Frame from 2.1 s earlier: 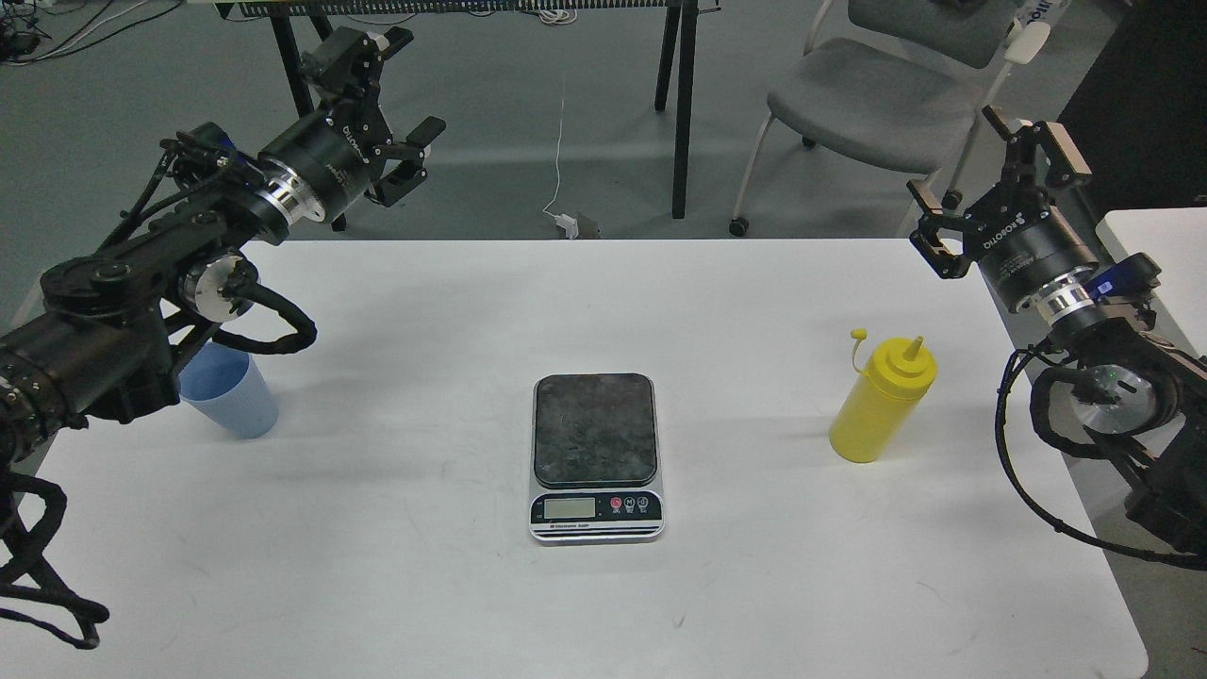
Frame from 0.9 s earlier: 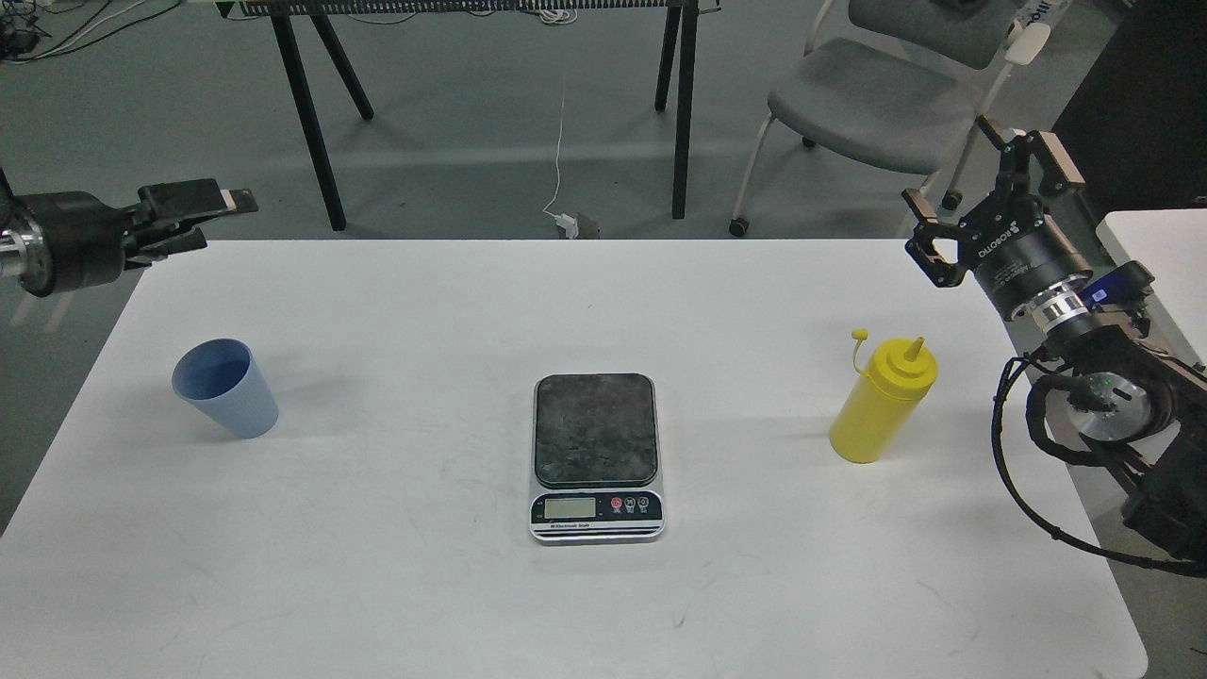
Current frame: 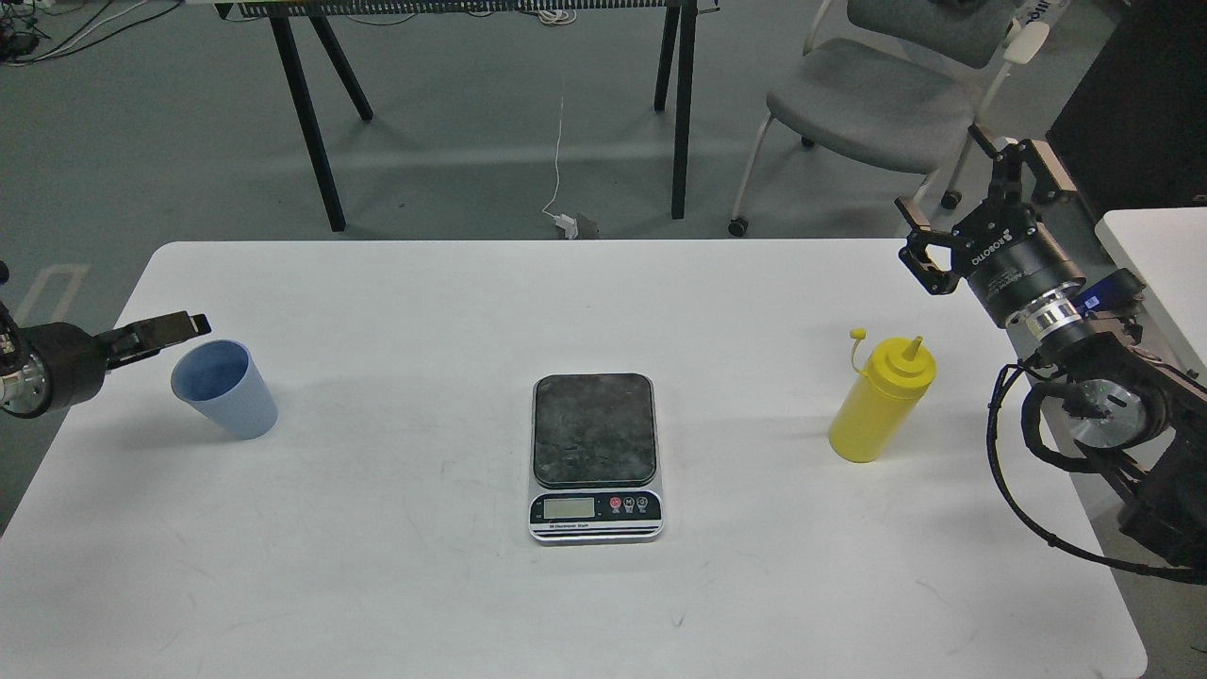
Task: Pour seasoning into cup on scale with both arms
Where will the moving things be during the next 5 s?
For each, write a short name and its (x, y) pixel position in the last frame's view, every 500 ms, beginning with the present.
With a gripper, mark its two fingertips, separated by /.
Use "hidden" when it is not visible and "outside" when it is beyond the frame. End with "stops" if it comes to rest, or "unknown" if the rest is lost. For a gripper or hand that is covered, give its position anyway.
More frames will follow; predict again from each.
blue cup: (226, 389) (226, 389) (226, 389) (228, 385) (237, 377) (347, 335) (542, 331) (597, 370) (581, 381) (579, 405) (590, 420)
robot's left gripper: (202, 325)/(142, 347) (208, 348)/(147, 370) (228, 375)/(197, 382) (204, 386)/(203, 386) (205, 383)/(205, 383) (326, 307)/(324, 306) (538, 308)/(536, 304) (598, 353)/(597, 347) (581, 356)/(579, 349) (579, 383)/(577, 376) (593, 395)/(591, 386)
robot's right gripper: (974, 127)/(903, 193) (970, 129)/(900, 195) (965, 145)/(896, 209) (960, 147)/(891, 212) (962, 144)/(893, 209) (967, 142)/(897, 207) (976, 145)/(906, 209) (967, 155)/(898, 219) (966, 156)/(897, 219) (965, 161)/(897, 224) (957, 165)/(890, 227)

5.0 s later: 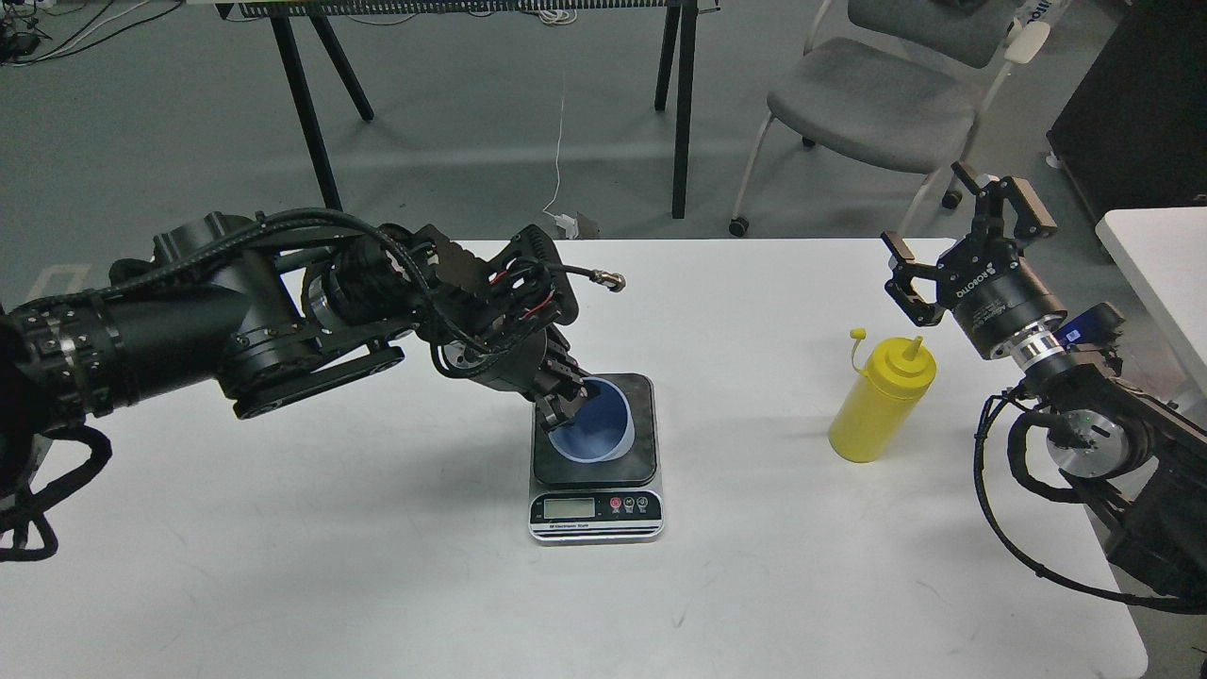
yellow squeeze bottle: (881, 400) (881, 400) (881, 400) (881, 400) (881, 400) (881, 400) (879, 396) (875, 383) (877, 379) (882, 372) (884, 355)
robot's left gripper: (593, 395)/(591, 386) (603, 402)/(590, 362) (632, 166)/(591, 137) outside (135, 110)/(177, 170) (135, 116)/(176, 176) (140, 130)/(180, 190) (128, 127)/(168, 187) (124, 126)/(164, 186) (113, 124)/(154, 185) (114, 125)/(154, 186)
robot's right gripper: (957, 165)/(890, 227) (957, 165)/(889, 227) (978, 157)/(907, 220) (1200, 185)/(1093, 234) (1118, 409)/(1027, 441) (993, 423)/(910, 452) (962, 400)/(881, 428) (946, 371)/(865, 397) (942, 366)/(860, 391) (935, 348)/(857, 371) (906, 342)/(868, 354)

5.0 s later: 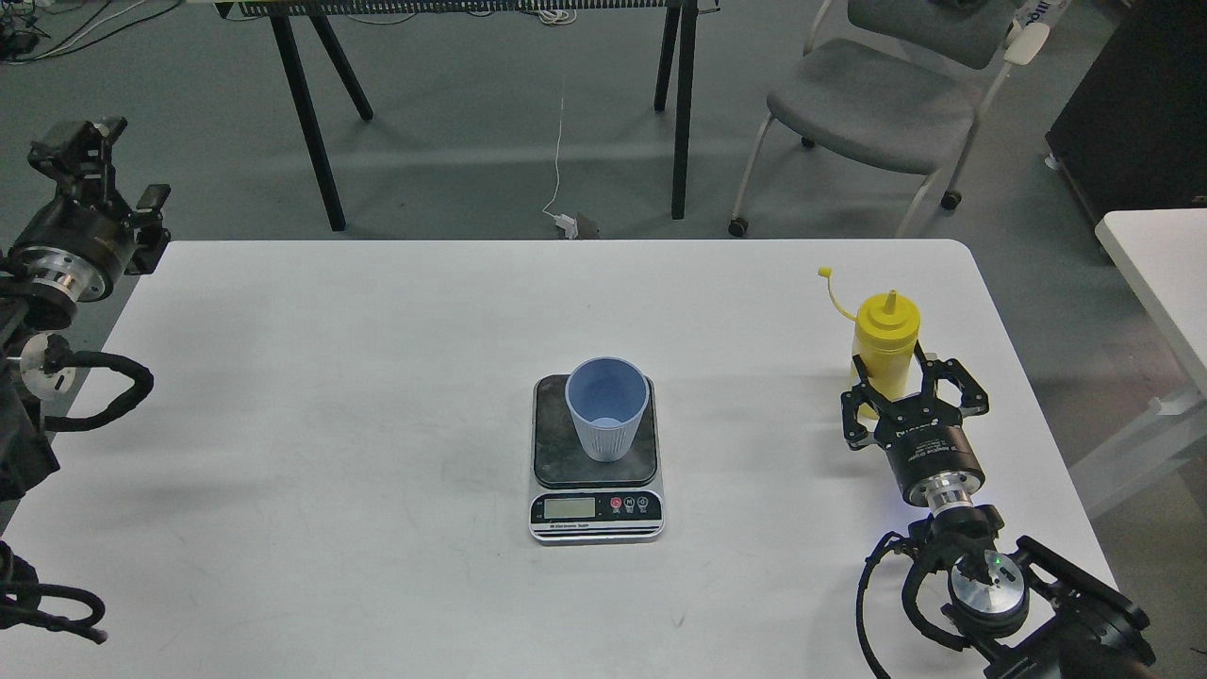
yellow squeeze bottle: (884, 355) (854, 340) (759, 175) (629, 196) (587, 228) (570, 241) (610, 186) (854, 84) (892, 225) (887, 338) (879, 367)
robot's left gripper: (114, 125)/(154, 186) (118, 125)/(158, 186) (112, 117)/(155, 179) (112, 115)/(156, 177) (116, 115)/(159, 176) (114, 115)/(158, 177) (109, 114)/(155, 175) (107, 111)/(154, 173) (101, 115)/(148, 177) (78, 114)/(126, 176) (71, 116)/(118, 180)
robot's right gripper: (906, 342)/(868, 354) (862, 312)/(832, 329) (758, 161)/(751, 191) (620, 207)/(641, 211) (577, 252)/(600, 243) (562, 266)/(585, 256) (595, 210)/(619, 208) (876, 60)/(850, 95) (924, 226)/(887, 242) (915, 332)/(879, 338) (904, 359)/(868, 365)

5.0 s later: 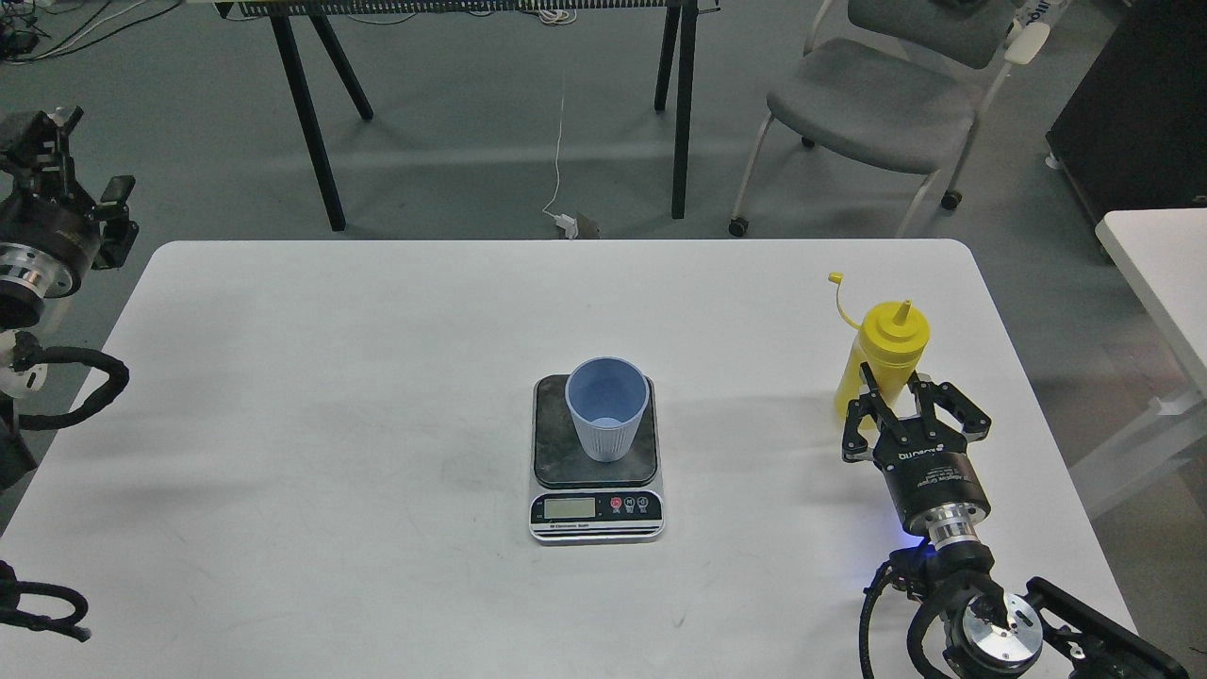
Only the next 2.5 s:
yellow squeeze bottle: (881, 366) (868, 377) (869, 388) stops
robot's left gripper: (69, 115)/(117, 178) (72, 111)/(115, 175) (72, 111)/(116, 175) (74, 108)/(119, 174) (67, 106)/(113, 172) (99, 110)/(147, 173)
robot's right gripper: (905, 358)/(869, 364) (895, 367)/(856, 375) (916, 374)/(833, 392) (966, 433)/(883, 455) outside outside

